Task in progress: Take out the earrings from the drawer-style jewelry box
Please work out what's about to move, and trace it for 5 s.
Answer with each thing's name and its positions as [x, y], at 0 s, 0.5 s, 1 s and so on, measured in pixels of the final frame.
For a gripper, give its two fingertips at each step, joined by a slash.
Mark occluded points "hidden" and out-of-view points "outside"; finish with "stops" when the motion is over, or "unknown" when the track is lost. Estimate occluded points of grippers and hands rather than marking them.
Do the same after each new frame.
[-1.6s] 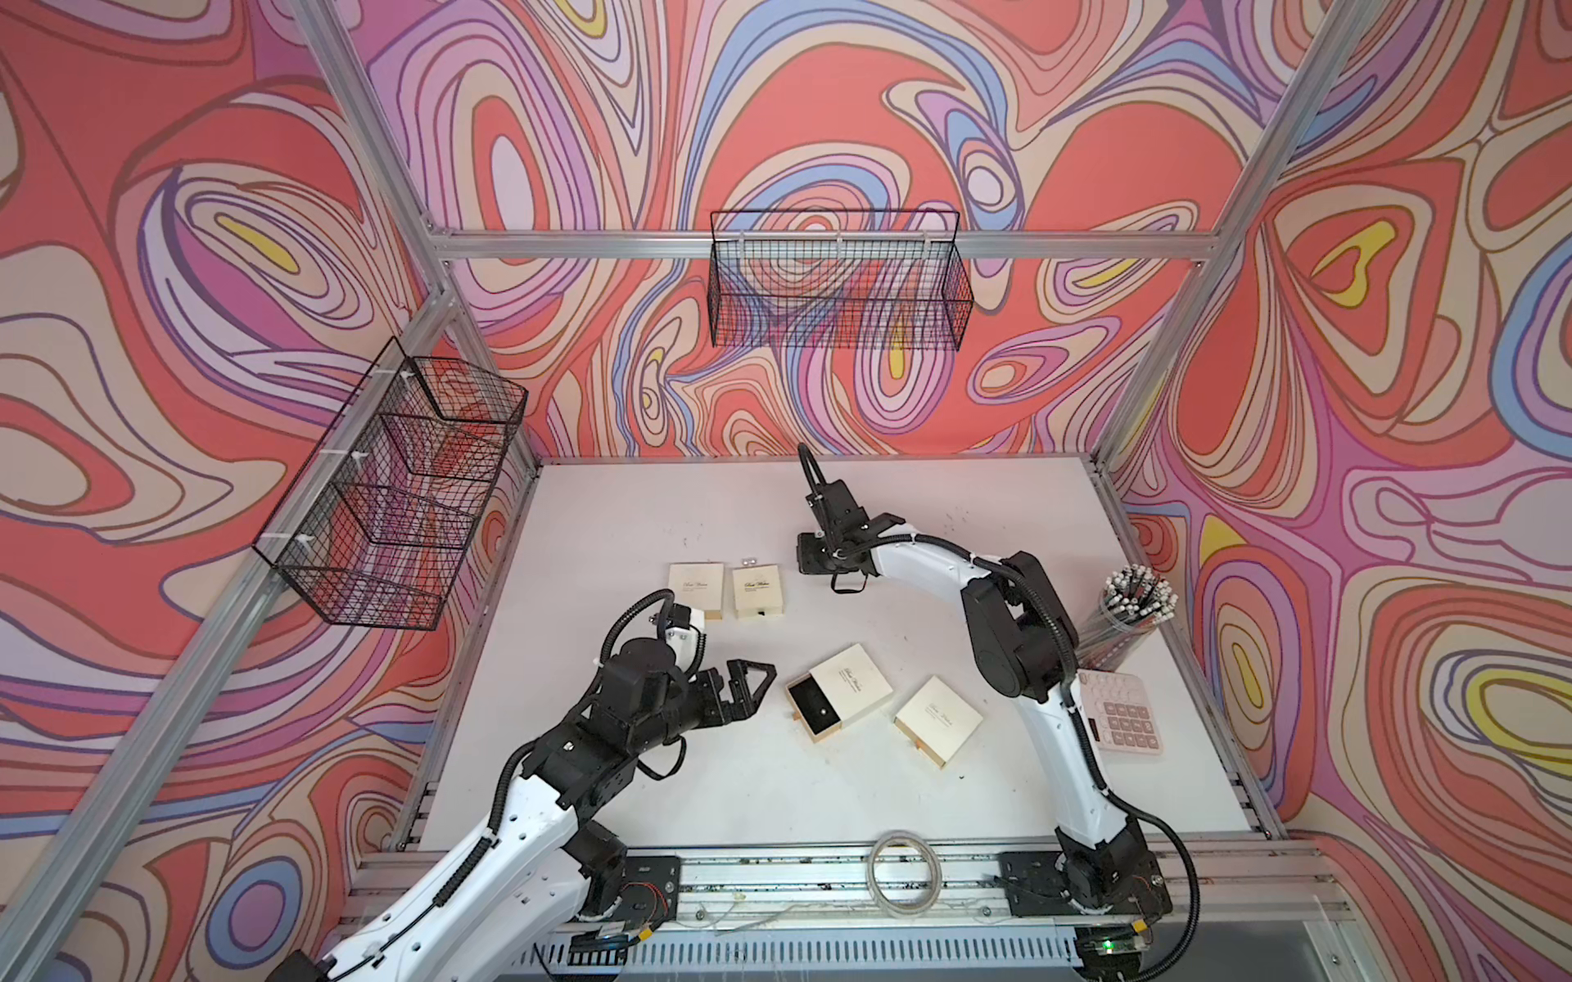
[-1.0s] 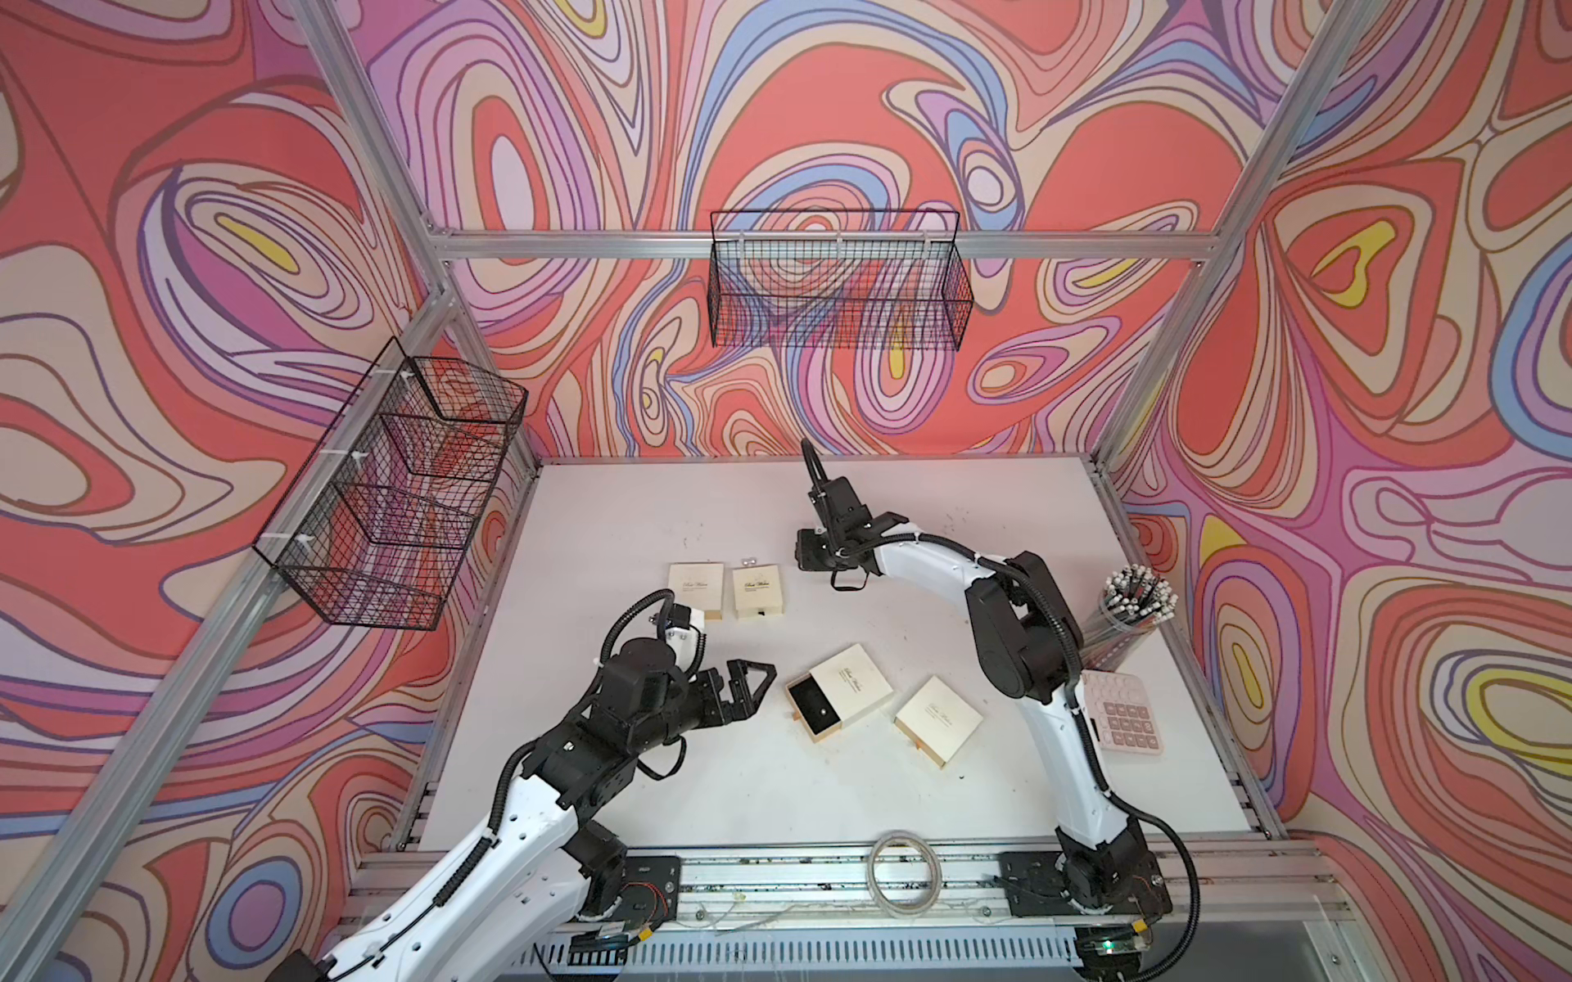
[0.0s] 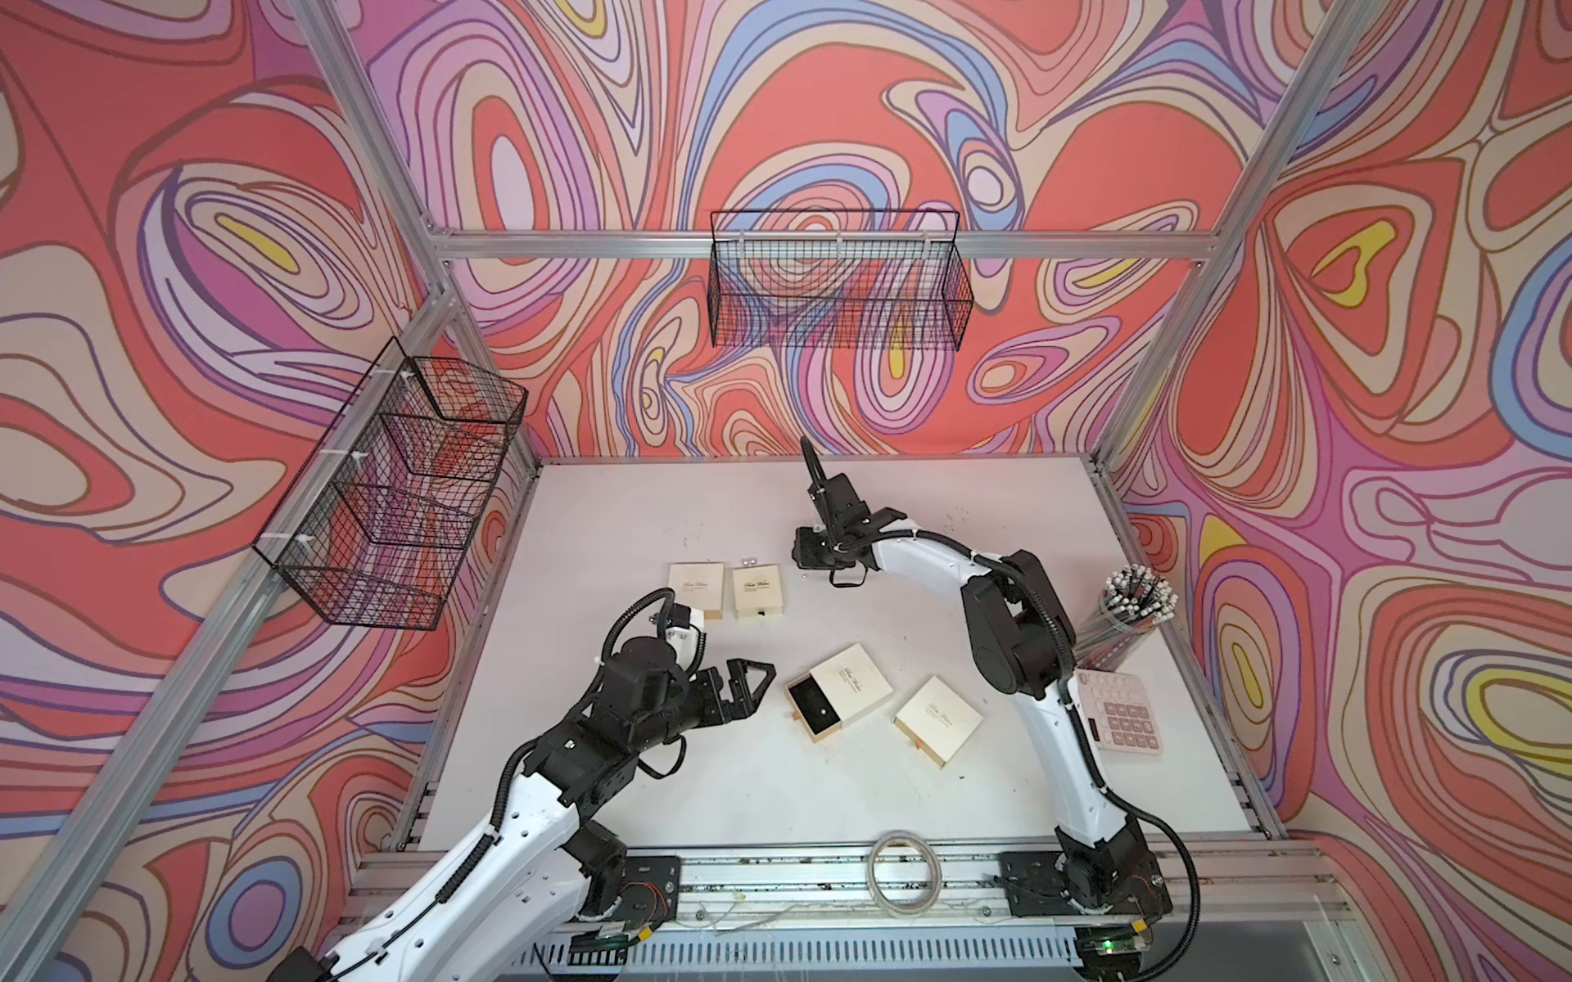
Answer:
right gripper: [793, 557]/[798, 567] [795, 609]/[802, 623] [797, 661]/[805, 679] [799, 703]/[809, 725] [802, 708]/[812, 727] [806, 714]/[813, 727] [804, 712]/[810, 723] [798, 705]/[804, 718] [791, 698]/[798, 712] [800, 651]/[805, 664] [818, 579]/[820, 589]

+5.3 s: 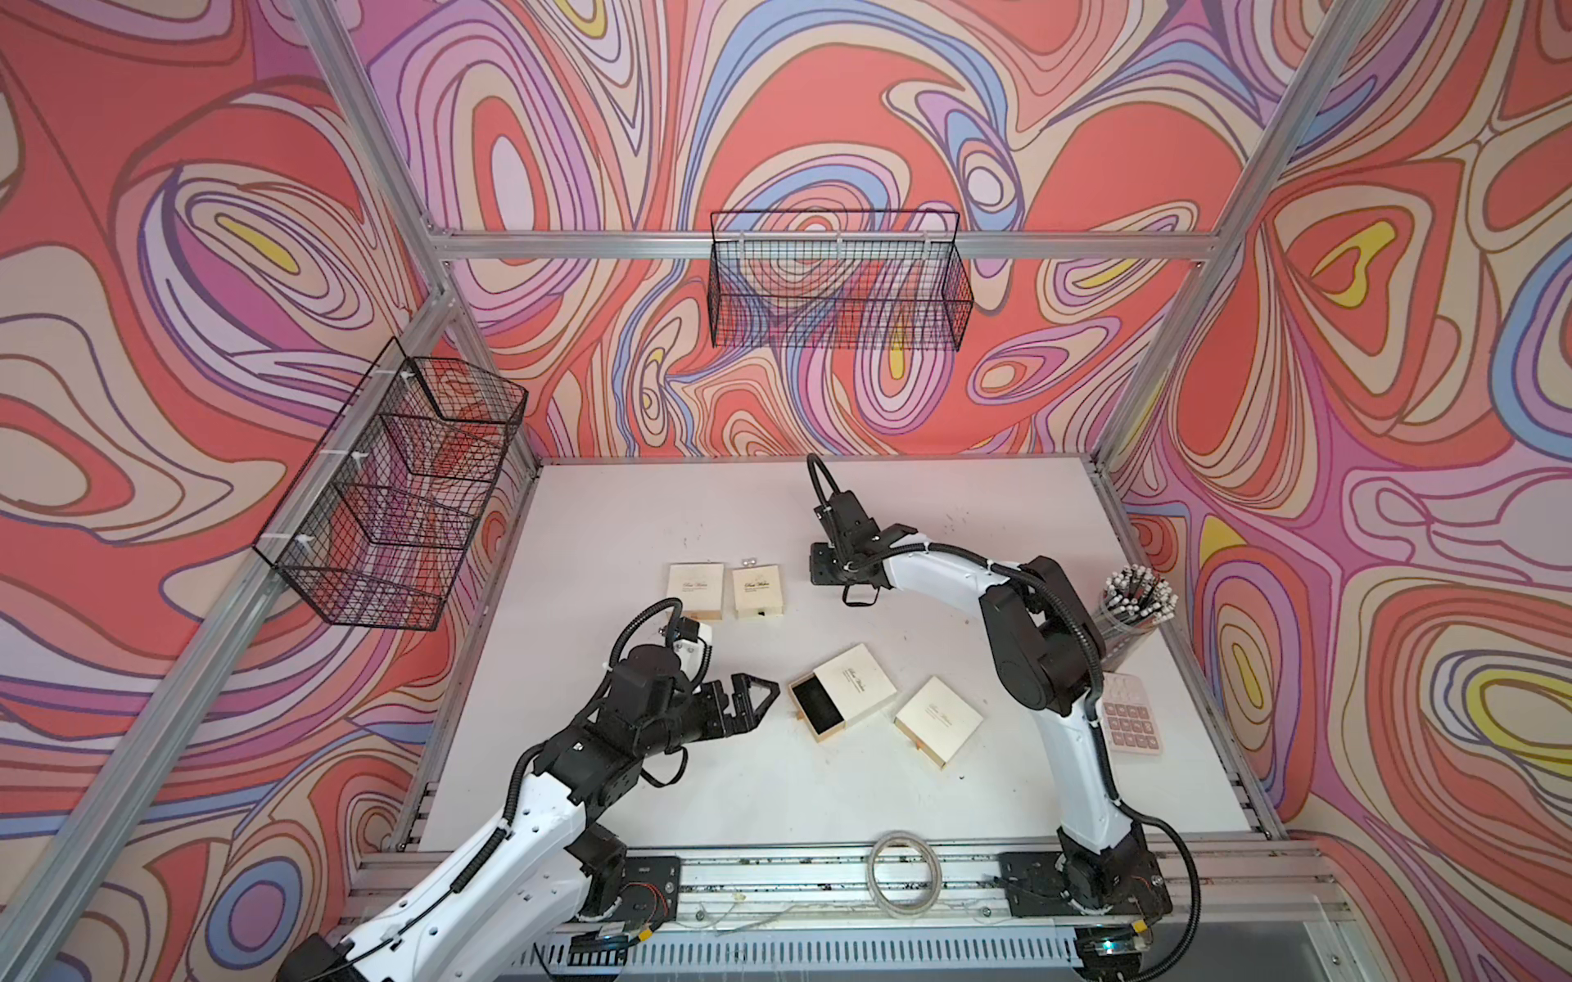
left gripper: [781, 687]/[759, 722] [781, 686]/[759, 720] [781, 685]/[759, 719] [779, 689]/[759, 719] [781, 713]/[771, 727] [791, 722]/[784, 731] [807, 721]/[799, 729] [828, 713]/[821, 723] [841, 710]/[832, 723] [860, 702]/[840, 737] [873, 691]/[851, 727]
right gripper: [813, 574]/[816, 582] [813, 571]/[816, 578] [813, 570]/[816, 577] [815, 562]/[817, 571] [837, 581]/[847, 601] [844, 620]/[860, 641] [839, 648]/[860, 668] [826, 652]/[847, 674] [824, 627]/[843, 650] [856, 575]/[873, 603] [900, 591]/[914, 625]

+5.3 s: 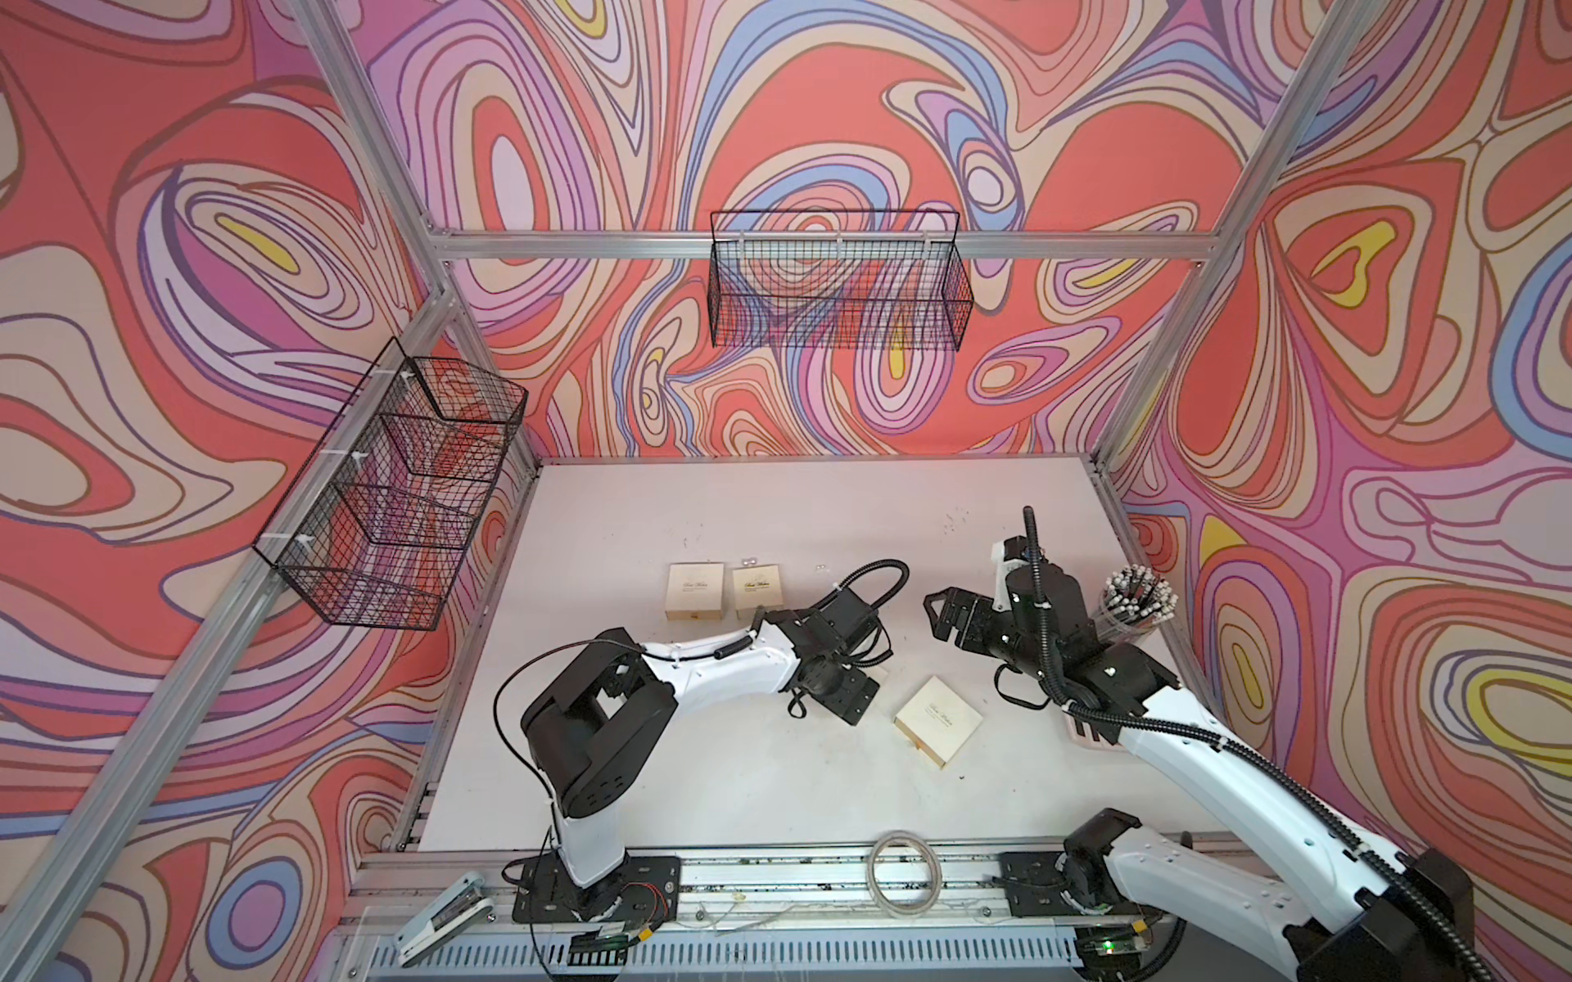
left gripper: [879, 685]/[857, 722] [888, 651]/[873, 692] [887, 628]/[877, 666] [881, 610]/[875, 643] [875, 593]/[872, 620] [870, 634]/[865, 656] [865, 679]/[857, 697] [880, 728]/[871, 738] [906, 719]/[897, 727] [920, 710]/[913, 718] [916, 713]/[909, 721]
right gripper: [924, 599]/[936, 636] [917, 603]/[930, 640] [919, 607]/[931, 644] [922, 612]/[935, 648] [926, 616]/[938, 653] [922, 633]/[933, 664] [917, 651]/[927, 677] [916, 669]/[926, 691] [918, 673]/[932, 698] stops

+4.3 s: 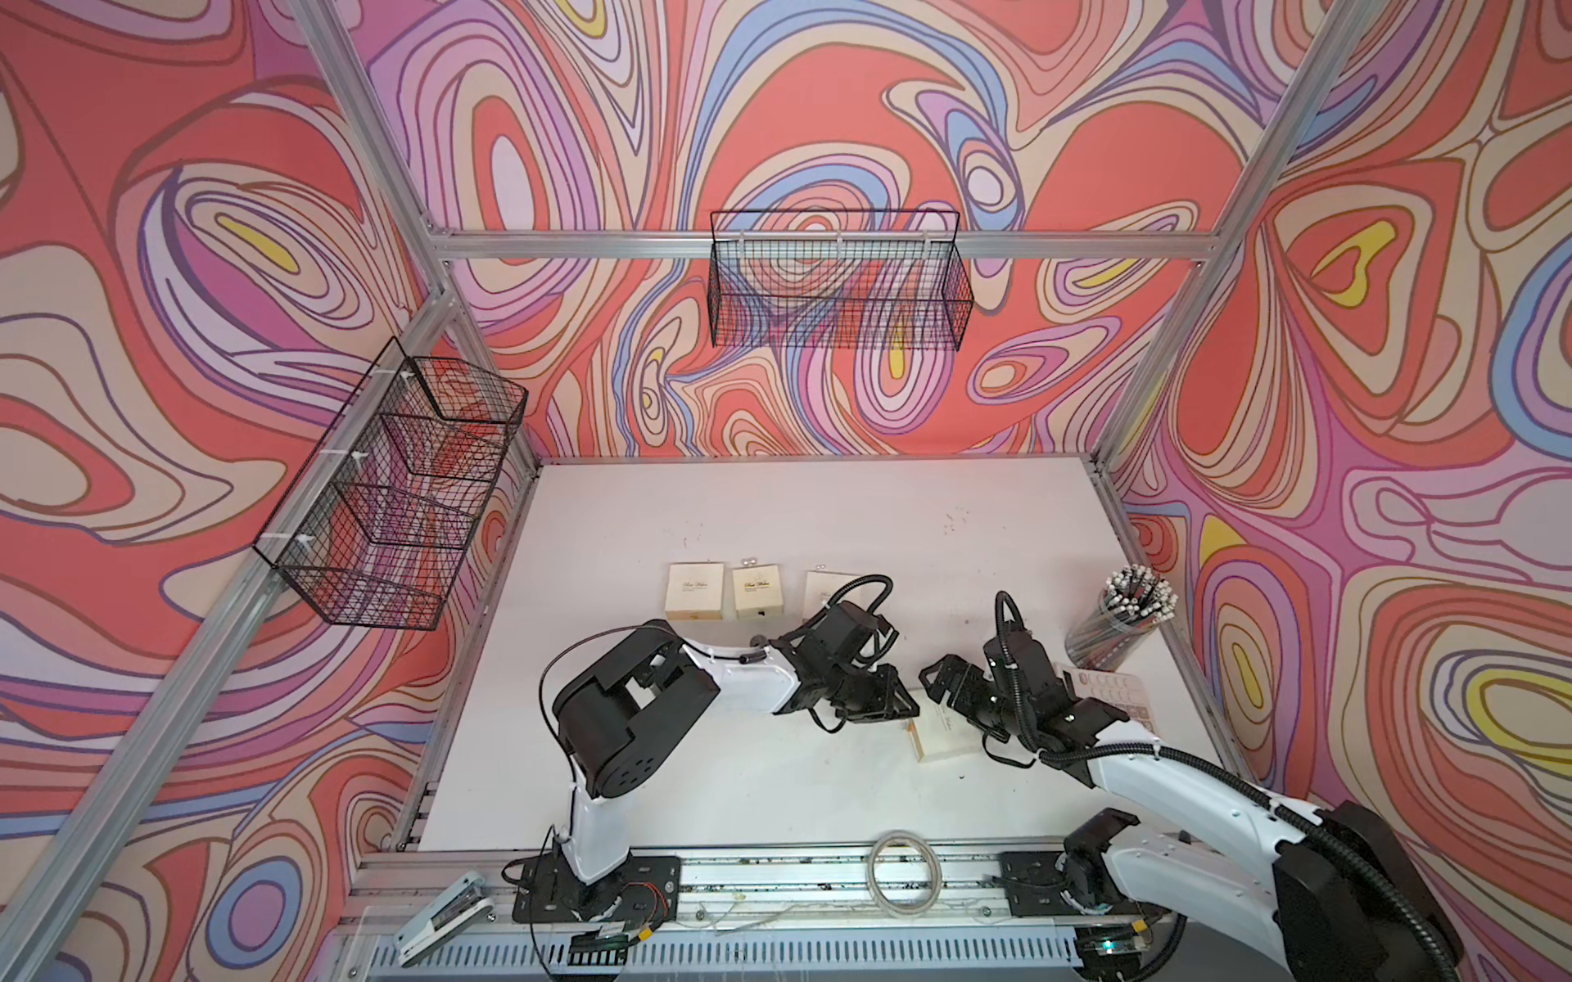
left gripper: [921, 709]/[914, 717] [917, 712]/[910, 720] [914, 715]/[906, 723] [911, 717]/[904, 724] [913, 715]/[907, 722] [905, 716]/[900, 723] [882, 721]/[877, 728] [869, 721]/[863, 729] [880, 711]/[873, 723] stops

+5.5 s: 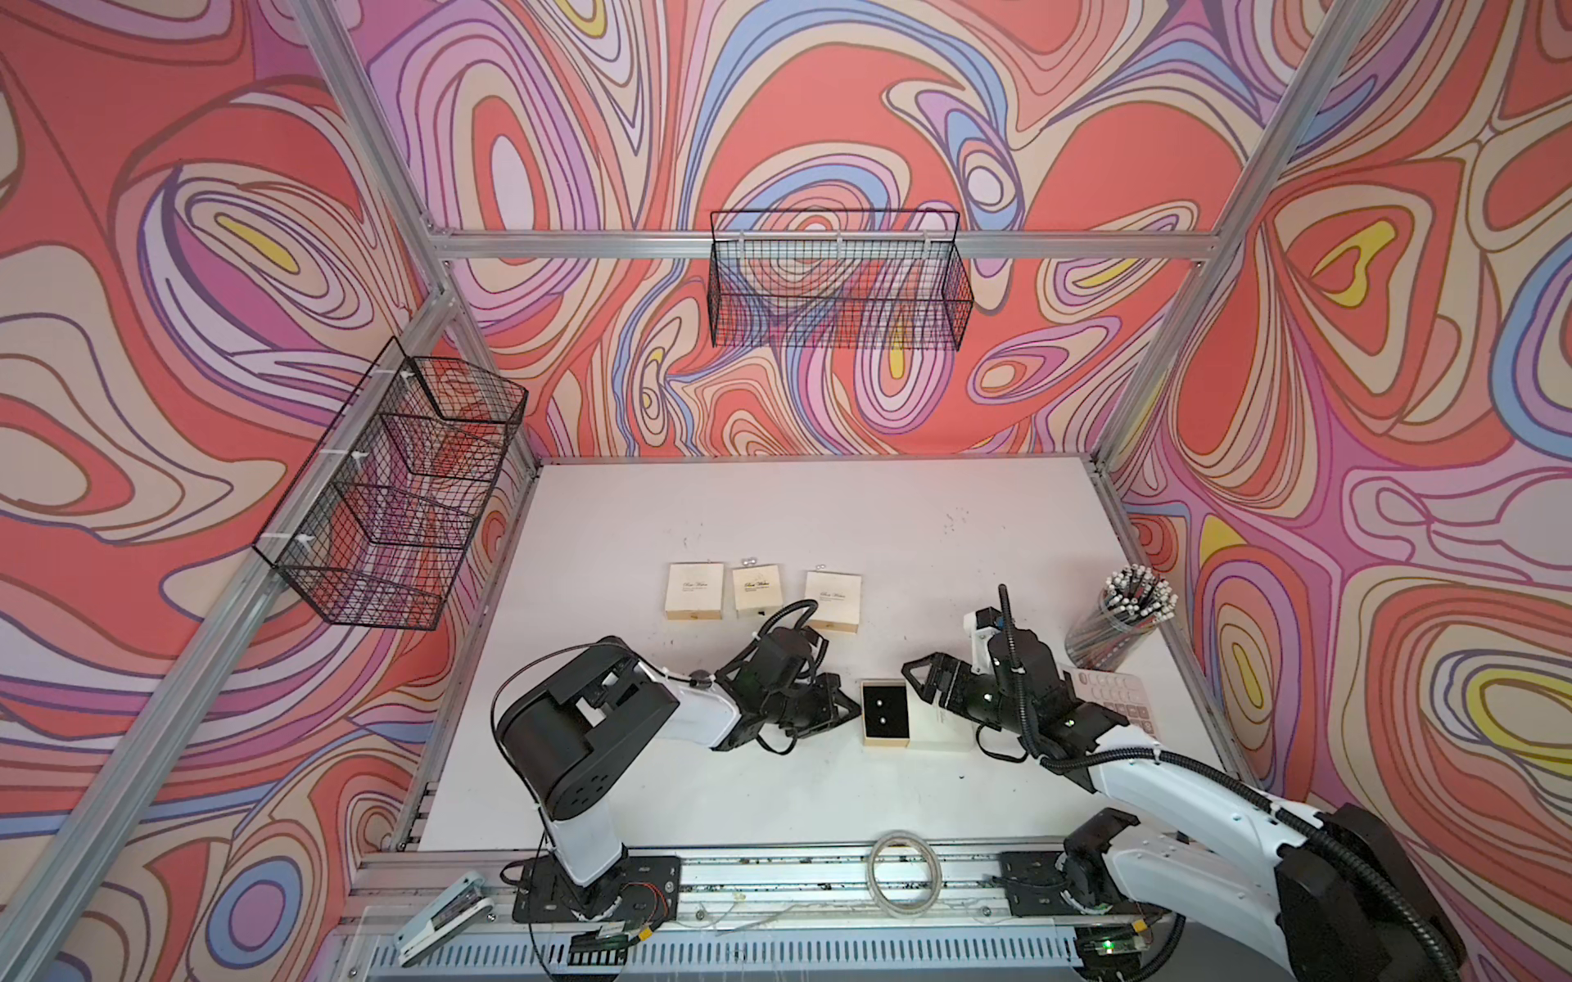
left gripper: [862, 707]/[857, 714] [862, 695]/[852, 707] [820, 665]/[793, 719] [808, 682]/[779, 734] [806, 695]/[779, 744] [806, 695]/[779, 744] [808, 697]/[779, 746] [811, 695]/[782, 743] [819, 690]/[789, 736] stops
right gripper: [901, 668]/[926, 700] [911, 641]/[931, 675] [867, 695]/[875, 732] [867, 702]/[875, 729] [869, 705]/[875, 722] [869, 704]/[874, 721] [867, 702]/[872, 720] [861, 670]/[867, 687] [868, 605]/[871, 615] [866, 578]/[868, 587] [870, 572]/[872, 579]

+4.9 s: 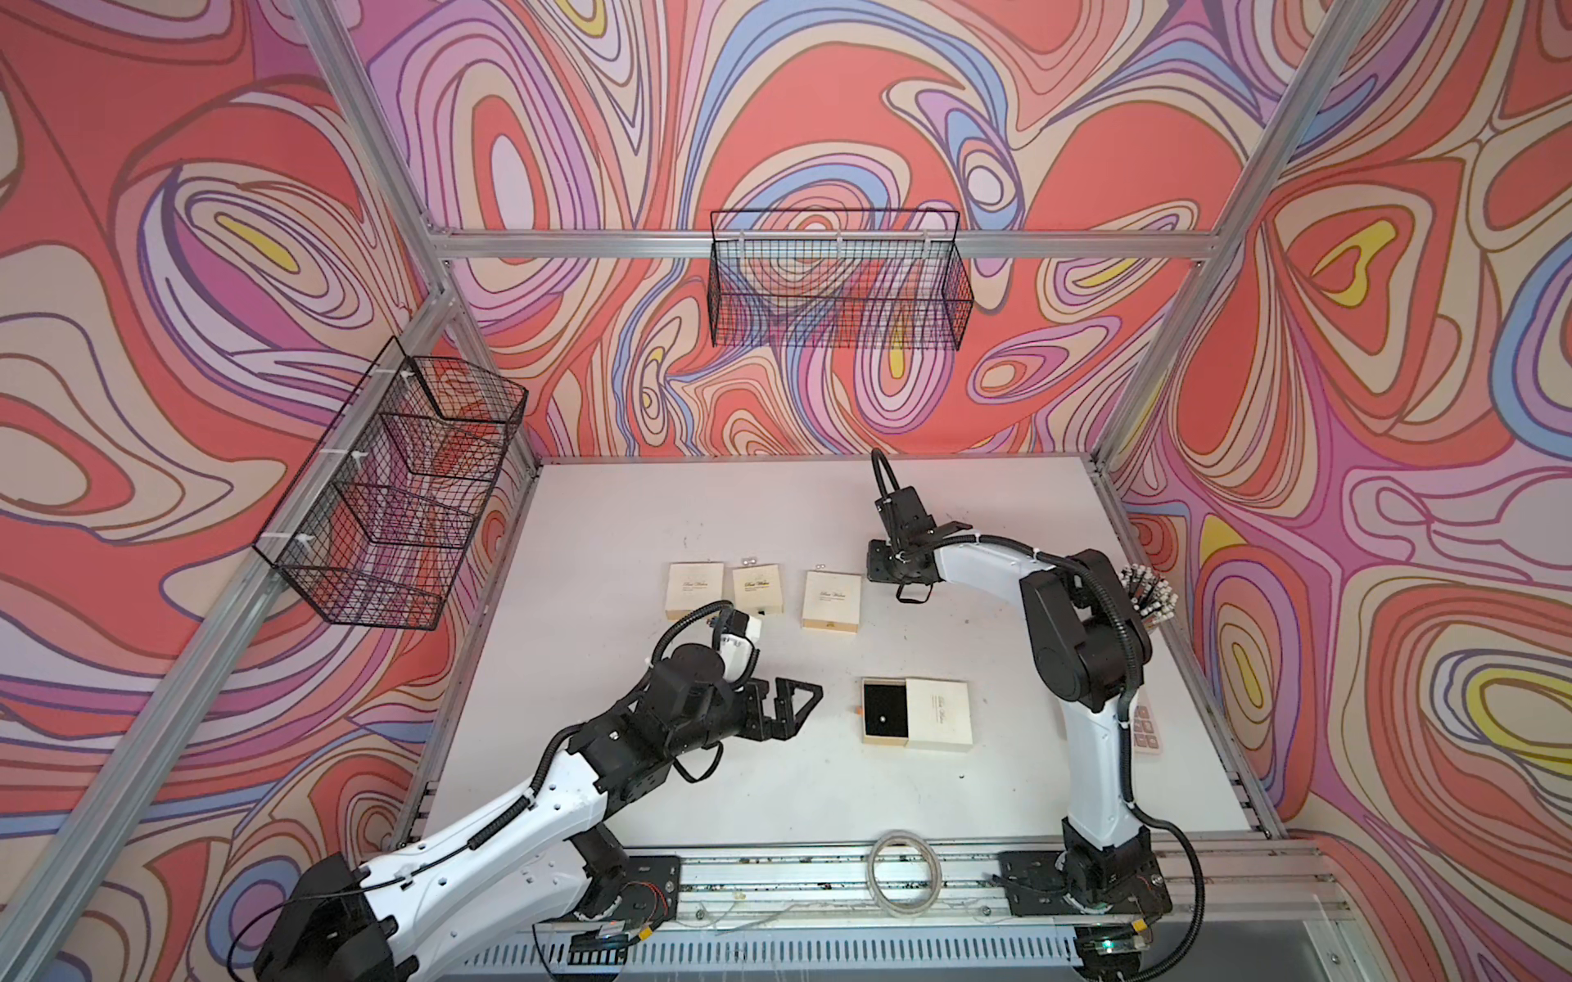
left gripper: [823, 690]/[793, 736] [823, 690]/[793, 736] [823, 690]/[793, 736] [823, 689]/[793, 736] [822, 688]/[793, 735] [823, 693]/[792, 741] [835, 710]/[799, 750] stops
right gripper: [869, 572]/[872, 579] [871, 570]/[873, 577] [872, 568]/[874, 575] [869, 560]/[873, 571] [875, 547]/[880, 563] [902, 580]/[916, 609] [881, 655]/[891, 684] [867, 708]/[876, 735] stops

